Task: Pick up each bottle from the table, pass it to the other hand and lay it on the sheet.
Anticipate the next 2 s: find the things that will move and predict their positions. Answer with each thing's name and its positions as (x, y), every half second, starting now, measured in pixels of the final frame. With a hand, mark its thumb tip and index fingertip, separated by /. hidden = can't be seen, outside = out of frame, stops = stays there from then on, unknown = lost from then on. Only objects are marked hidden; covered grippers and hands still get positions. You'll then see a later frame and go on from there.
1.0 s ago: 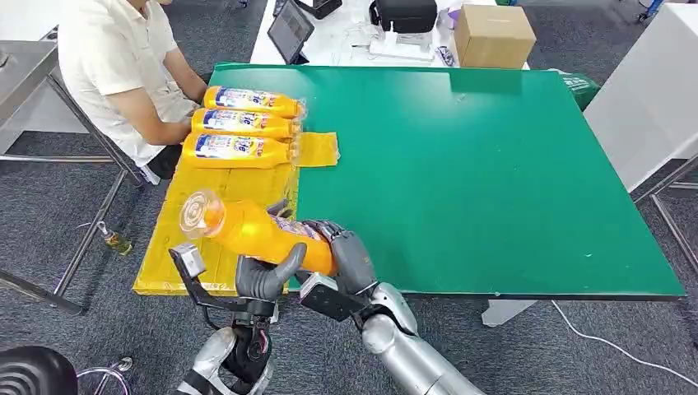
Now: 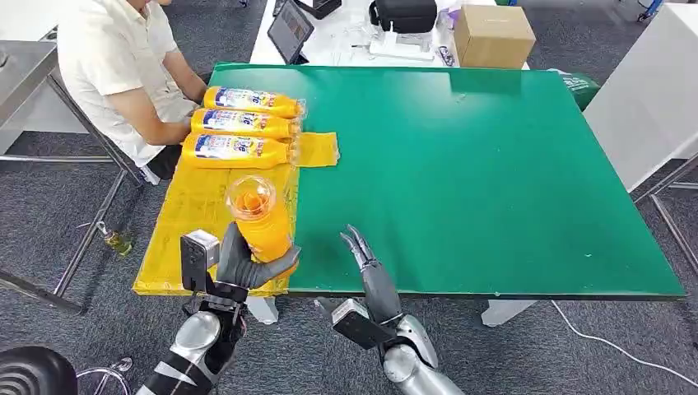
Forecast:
orange juice bottle: (263, 225) (258, 222) (251, 211) (248, 218) (246, 224)
left robot hand: (298, 249)/(239, 219) (274, 250)/(243, 208) (251, 235)/(248, 192) (247, 244)/(252, 194) (243, 251)/(255, 196)
right robot hand: (318, 300)/(349, 226) (393, 272)/(437, 207) (441, 258)/(482, 199) (427, 257)/(463, 202) (417, 256)/(448, 204)

